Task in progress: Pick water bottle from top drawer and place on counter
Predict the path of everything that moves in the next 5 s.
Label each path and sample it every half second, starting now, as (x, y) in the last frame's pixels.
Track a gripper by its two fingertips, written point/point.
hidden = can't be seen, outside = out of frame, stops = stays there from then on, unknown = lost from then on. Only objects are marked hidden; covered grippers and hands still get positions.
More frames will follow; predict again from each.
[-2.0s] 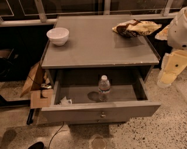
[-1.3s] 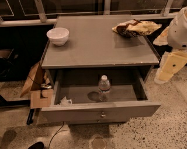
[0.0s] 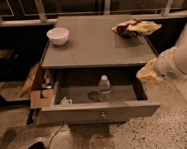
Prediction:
robot gripper with yellow fingers: (136, 77)/(138, 74) (127, 80)/(128, 78) (123, 83)/(124, 80) (120, 85)/(122, 82) (118, 87)/(119, 84) (114, 93)/(120, 80) (109, 99)/(121, 76) (104, 100)/(116, 77) (100, 100)/(112, 77) (97, 99)/(109, 77) (95, 98)/(108, 75)

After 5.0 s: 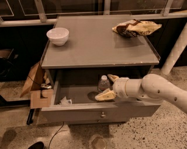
clear plastic water bottle: (104, 89) (104, 89) (104, 90) (104, 89) (104, 83) (103, 77) (104, 76) (104, 67) (103, 53) (103, 40) (101, 33)
robot gripper with yellow fingers: (95, 98)/(108, 75) (95, 94)/(104, 78) (97, 91)/(102, 81) (97, 90)/(103, 80) (96, 83)/(103, 73) (95, 77)/(102, 67) (95, 76)/(102, 66) (95, 66)/(103, 56) (94, 53)/(102, 43) (93, 39)/(101, 30) (92, 32)/(99, 24)

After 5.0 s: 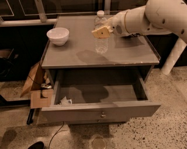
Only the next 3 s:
clear plastic water bottle: (101, 33) (99, 35) (99, 37) (98, 38) stops
robot gripper with yellow fingers: (92, 32)/(99, 24) (90, 34)/(98, 26) (90, 35)/(97, 27) (90, 37)/(97, 29) (89, 38)/(97, 30) (89, 38)/(97, 30) (89, 40)/(98, 29)

